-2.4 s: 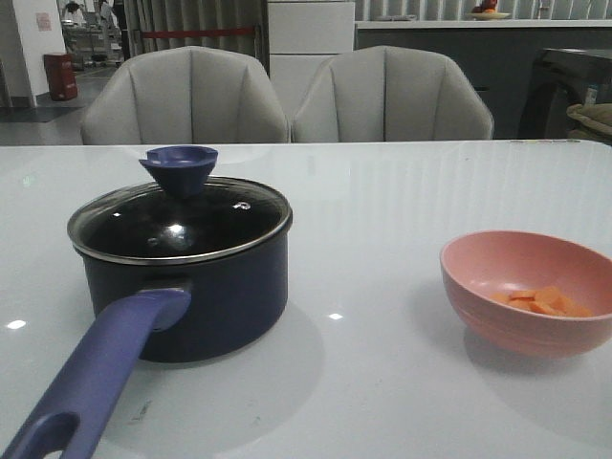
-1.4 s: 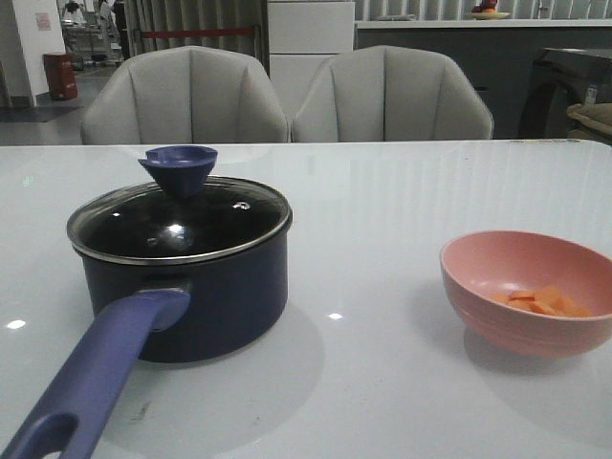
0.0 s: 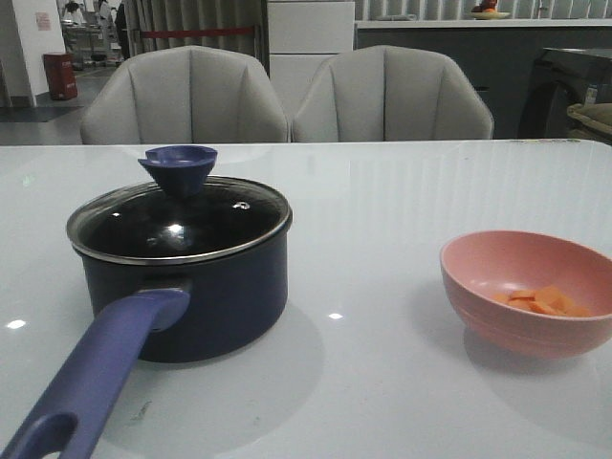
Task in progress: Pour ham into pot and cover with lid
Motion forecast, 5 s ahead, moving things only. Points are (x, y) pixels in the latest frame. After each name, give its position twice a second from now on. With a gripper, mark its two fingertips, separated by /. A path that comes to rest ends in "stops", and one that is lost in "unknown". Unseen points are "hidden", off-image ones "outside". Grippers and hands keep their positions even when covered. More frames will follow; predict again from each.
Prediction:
glass lid with blue knob: (180, 212) (180, 212) (180, 212) (180, 212) (180, 212) (180, 212) (180, 212) (180, 202) (179, 186) (179, 170) (72, 164)
robot's left gripper: outside outside outside (139, 83)/(225, 65) (171, 131)/(256, 122) (177, 157)/(262, 147) (181, 172)/(264, 164) (191, 172)/(258, 166) (203, 167)/(255, 161) (215, 139)/(265, 131) (44, 78)/(99, 73)

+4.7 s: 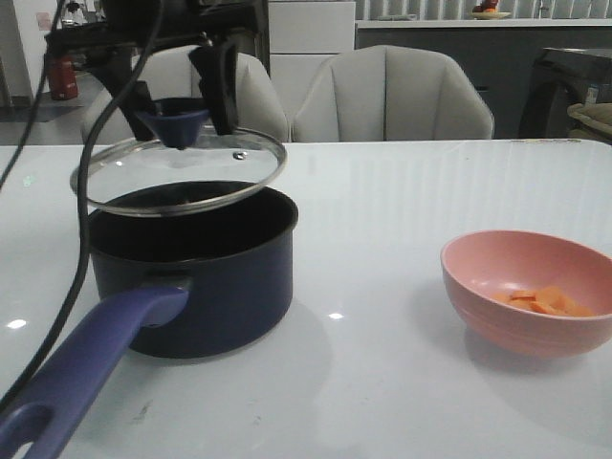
glass lid with blue knob: (179, 164) (17, 164) (1, 229) (13, 299) stops
robot's left gripper: (190, 113)/(240, 104) outside outside outside outside outside outside stops

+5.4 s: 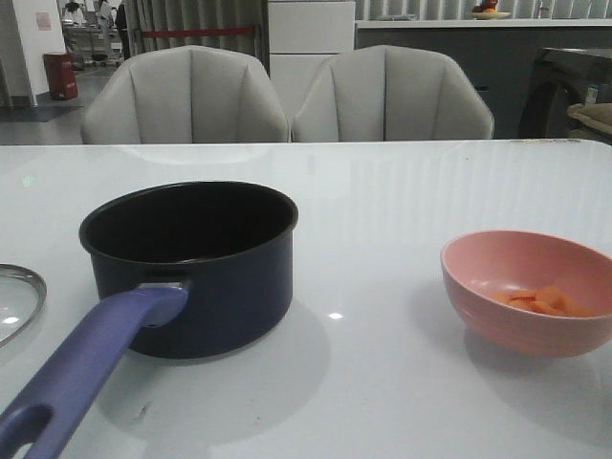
pink bowl: (531, 293) (531, 293) (531, 293) (488, 225) (436, 141) (306, 57) (211, 36) (185, 39) (171, 34) (164, 57) (151, 63)
orange ham slices: (542, 304) (542, 304) (542, 304) (493, 241) (432, 162) (303, 84) (222, 78) (205, 98) (196, 108) hidden hidden
robot's right gripper: outside outside (610, 270)/outside (610, 292)/outside (547, 150)/(569, 152) (343, 36)/(364, 38) (296, 0)/(317, 1) (245, 6)/outside outside outside (191, 5)/outside

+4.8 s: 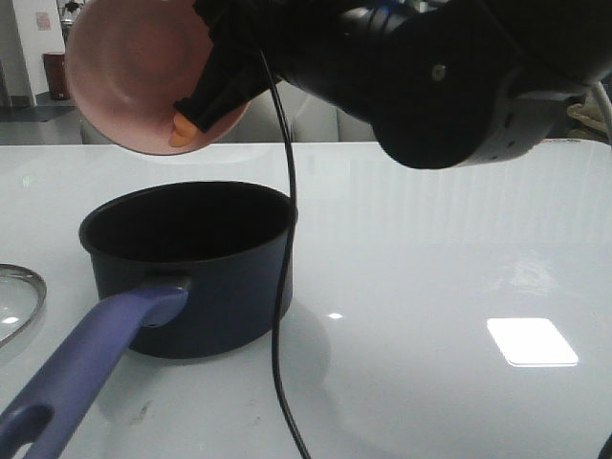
pink bowl: (161, 73) (148, 49) (164, 16) (235, 27) (324, 69) (417, 135) (510, 202) (538, 261) (533, 275) stops
robot's right gripper: (203, 7)/outside outside outside outside (389, 39)/(406, 35) (524, 76)/(542, 74) outside (610, 257)/outside (597, 202)/outside outside outside

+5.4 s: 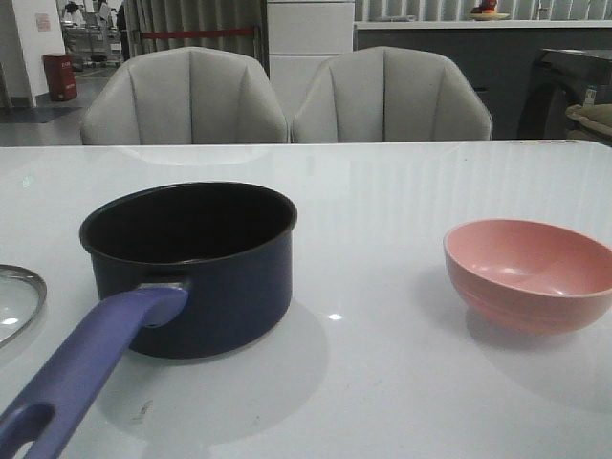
glass lid with blue knob: (15, 301) (15, 301) (15, 301) (15, 301) (15, 301) (15, 301) (16, 301) (18, 301) (19, 301) (19, 283) (41, 243)

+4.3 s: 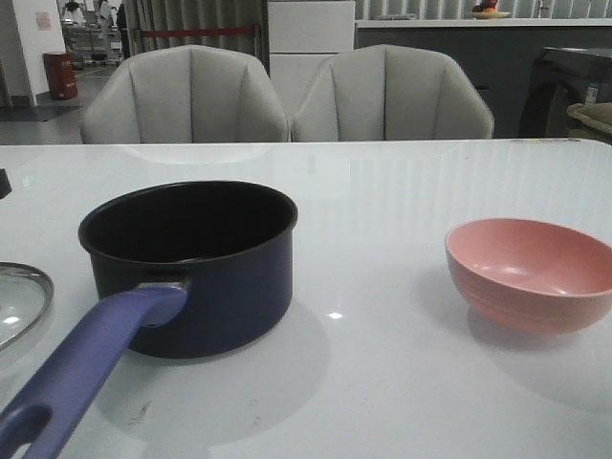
glass lid with blue knob: (19, 301) (19, 261) (68, 221) (117, 181) (150, 173) (177, 178) (190, 202) (190, 202) (187, 203) (183, 209) (182, 208)
robot's left gripper: outside outside outside/(16, 135) (111, 112)/(160, 107) (165, 144)/(211, 141) (188, 133)/(234, 128) (201, 160)/(246, 157) (199, 159)/(245, 157) (194, 158)/(244, 157) (196, 147)/(249, 144) (159, 53)/(215, 46)

